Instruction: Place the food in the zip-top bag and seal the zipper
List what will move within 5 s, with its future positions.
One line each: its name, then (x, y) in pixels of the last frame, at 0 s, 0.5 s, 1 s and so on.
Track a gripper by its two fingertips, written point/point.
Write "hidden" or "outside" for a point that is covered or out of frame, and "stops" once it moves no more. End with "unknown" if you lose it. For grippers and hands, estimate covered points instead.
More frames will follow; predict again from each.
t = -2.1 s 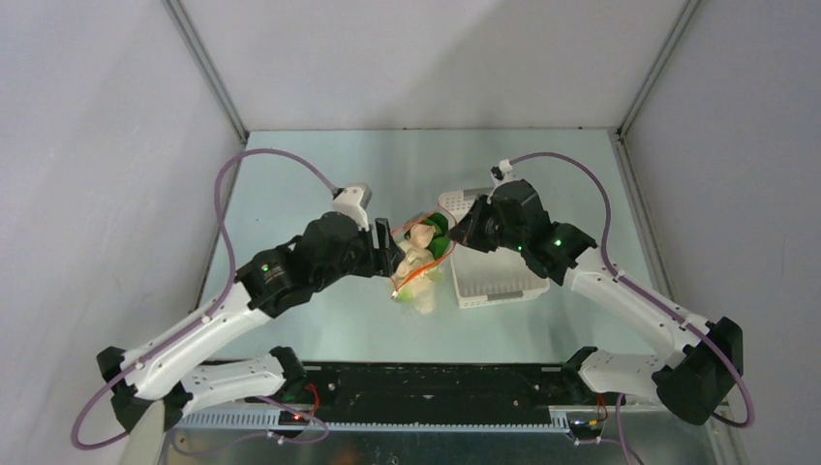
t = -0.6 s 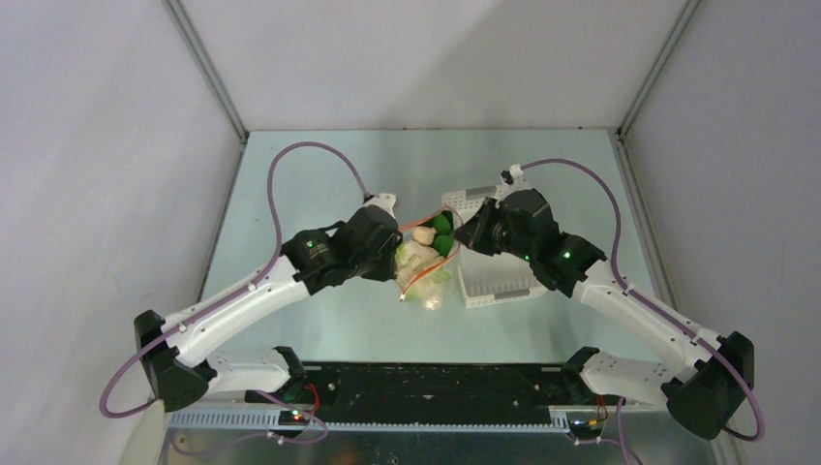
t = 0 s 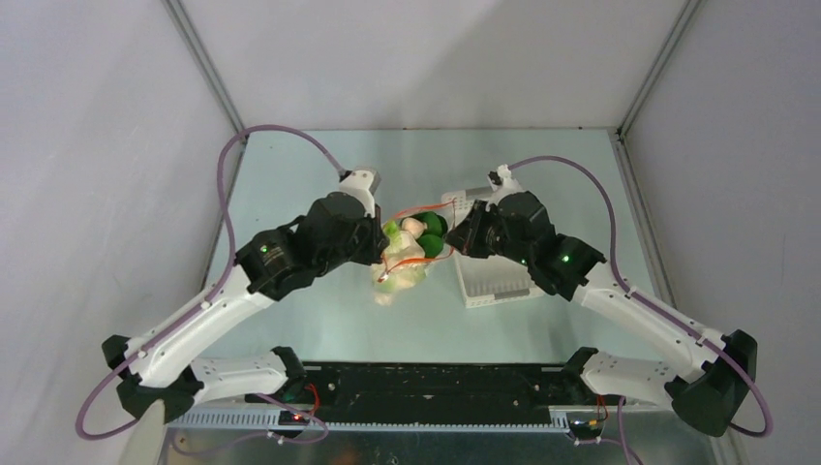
robot's left gripper: (388, 240)/(388, 240) (397, 243)/(405, 246) (347, 265)/(382, 275) (371, 279)/(391, 288) (382, 287)/(395, 294) (388, 277)/(398, 283) (392, 280)/(402, 287) (396, 282)/(396, 282) (393, 274)/(393, 274) (396, 277)/(396, 277) (399, 281)/(399, 281)
robot's right gripper: (444, 237)/(444, 237) (440, 242)/(440, 242) (447, 237)/(447, 237) (446, 237)/(446, 237) (449, 236)/(449, 236) (451, 236)/(451, 236) (454, 236)/(454, 236) (454, 237)/(455, 237) (452, 252)/(479, 225) (411, 305)/(398, 262) (397, 302)/(384, 271)

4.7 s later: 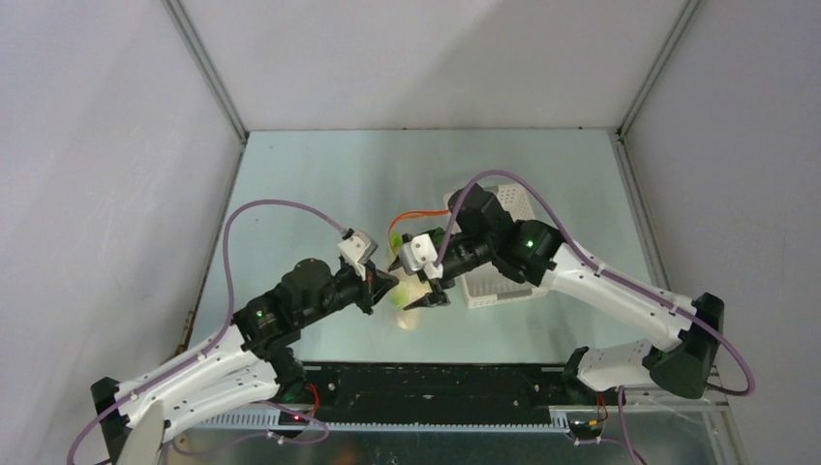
clear zip-top bag of vegetables with orange zipper: (419, 263) (419, 265) (419, 267) (419, 268) (419, 268) (418, 270) (416, 274) (415, 277) stops
robot's left gripper: (398, 279)/(398, 279) (399, 281)/(399, 281) (396, 284)/(396, 284) (396, 285)/(396, 285) (396, 285)/(396, 285) (391, 285)/(391, 285) (388, 285)/(388, 285) (386, 288)/(386, 288) (388, 292)/(388, 292) (385, 292)/(385, 292) (383, 287)/(383, 287)
robot's right gripper: (403, 307)/(389, 272) (396, 299)/(384, 273) (392, 293)/(384, 273) (386, 283)/(380, 269) (389, 288)/(384, 278) (386, 280)/(384, 276) (387, 279)/(386, 276) (384, 279)/(383, 276) (381, 282)/(379, 279) (386, 277)/(384, 274) (408, 252)/(407, 249)

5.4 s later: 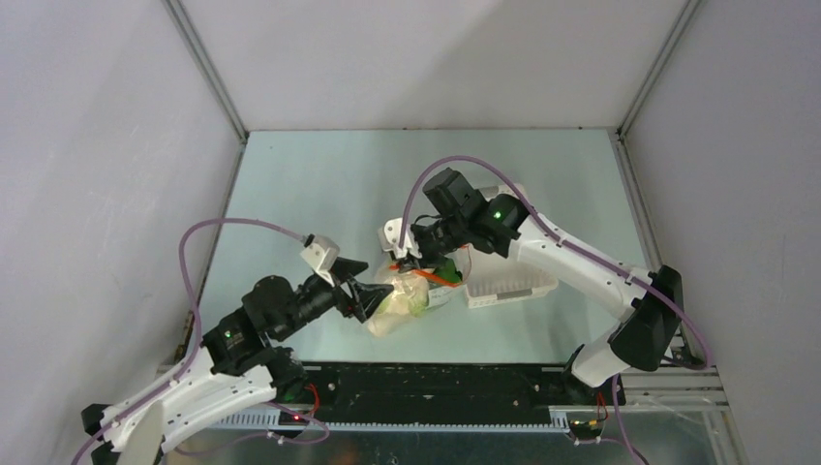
clear zip-top bag of vegetables with orange zipper: (417, 284) (418, 284) (417, 284) (412, 285) (409, 281) (411, 279) (419, 281) (426, 282) (431, 280) (409, 278) (395, 281)
robot's left gripper: (370, 264)/(393, 284) (378, 266)/(400, 289) (395, 275)/(395, 275) (383, 277)/(383, 277) (376, 271)/(376, 271) (355, 265)/(355, 265) (353, 245)/(385, 267) (380, 251)/(407, 280) (399, 264)/(414, 279) (390, 270)/(390, 270) (370, 272)/(370, 272)
robot's right gripper: (399, 269)/(398, 266) (397, 269)/(396, 267) (396, 277)/(395, 274) (399, 268)/(398, 265) (410, 258)/(409, 255) (428, 245)/(427, 242) (429, 251)/(429, 248) (426, 255)/(425, 252) (422, 262)/(422, 259) (423, 255)/(422, 253) (426, 246)/(425, 243)

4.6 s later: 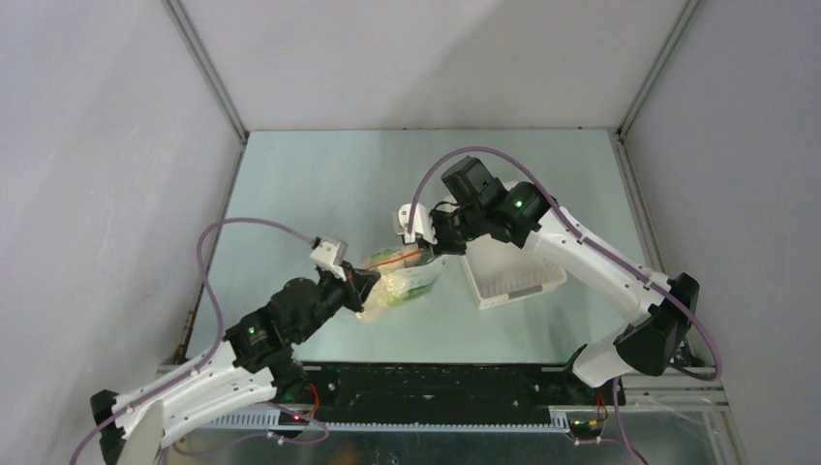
clear zip-top bag of vegetables with orange zipper: (402, 277) (393, 280) (391, 277) (394, 284) (392, 285) (392, 284) (391, 284) (397, 283) (403, 282) (420, 284) (426, 291)
robot's left gripper: (377, 271)/(377, 271) (364, 272)/(364, 272) (365, 273)/(365, 273) (376, 277)/(376, 277) (374, 276)/(374, 276) (361, 269)/(361, 269) (363, 269)/(363, 269) (366, 272)/(366, 272) (366, 257)/(396, 275) (385, 259)/(414, 282) (402, 264)/(418, 279)
robot's right gripper: (425, 250)/(425, 247) (440, 236)/(439, 234) (452, 231)/(451, 224) (423, 253)/(418, 236) (423, 253)/(423, 252) (419, 250)/(419, 249) (427, 249)/(427, 248) (437, 251)/(436, 250) (432, 248)/(432, 247) (413, 255)/(413, 254) (410, 258)/(410, 257)

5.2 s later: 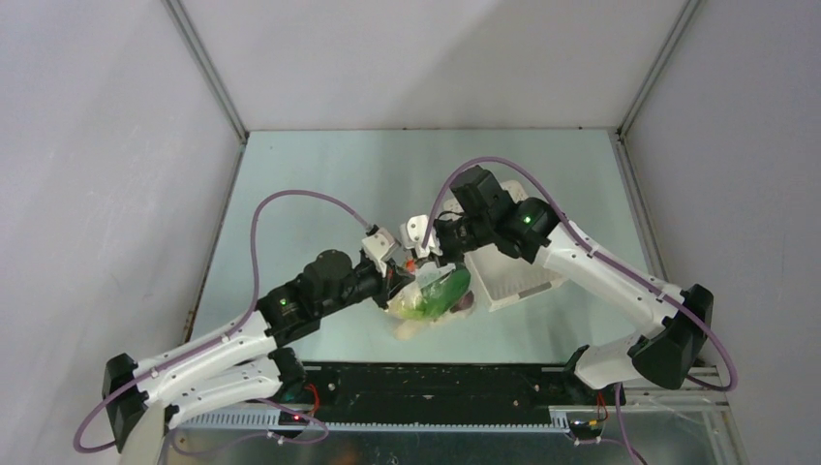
clear zip-top bag of vegetables with orange zipper: (428, 293) (415, 291) (406, 289) (409, 286) (415, 280) (416, 279) (414, 279) (414, 280) stops
robot's left gripper: (414, 275)/(414, 275) (401, 269)/(401, 269) (393, 265)/(393, 265) (393, 264)/(393, 264) (386, 270)/(386, 270) (388, 273)/(388, 273) (383, 274)/(383, 274) (360, 259)/(390, 280) (400, 249)/(421, 278) (411, 251)/(424, 269) (419, 270)/(419, 270)
robot's right gripper: (414, 259)/(414, 258) (429, 254)/(429, 253) (431, 244)/(430, 243) (441, 236)/(441, 235) (477, 235)/(476, 210) (473, 241)/(469, 210) (464, 237)/(464, 237) (458, 228)/(458, 228) (450, 237)/(450, 237) stops

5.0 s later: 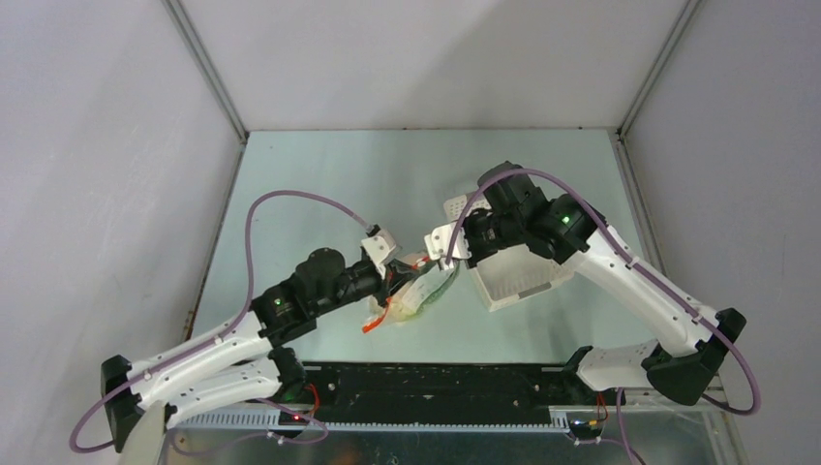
clear zip-top bag of vegetables with orange zipper: (414, 286) (398, 279) (400, 288) (405, 290) (409, 291) (412, 291) (419, 285) (427, 278) (434, 271) (433, 261) (428, 262)
robot's left gripper: (417, 270)/(417, 270) (391, 259)/(391, 259) (403, 269)/(403, 269) (410, 271)/(410, 271) (403, 267)/(403, 267) (404, 266)/(404, 266) (400, 263)/(400, 263) (404, 230)/(404, 230) (371, 223)/(406, 245) (413, 251)/(442, 281) (409, 248)/(441, 273)
robot's right gripper: (450, 241)/(450, 241) (468, 233)/(466, 221) (424, 273)/(412, 247) (405, 273)/(402, 268) (406, 262)/(406, 261) (421, 250)/(421, 250) (434, 244)/(434, 244) (418, 253)/(419, 252) (434, 226)/(434, 226) (436, 222)/(436, 222) (423, 228)/(424, 228)

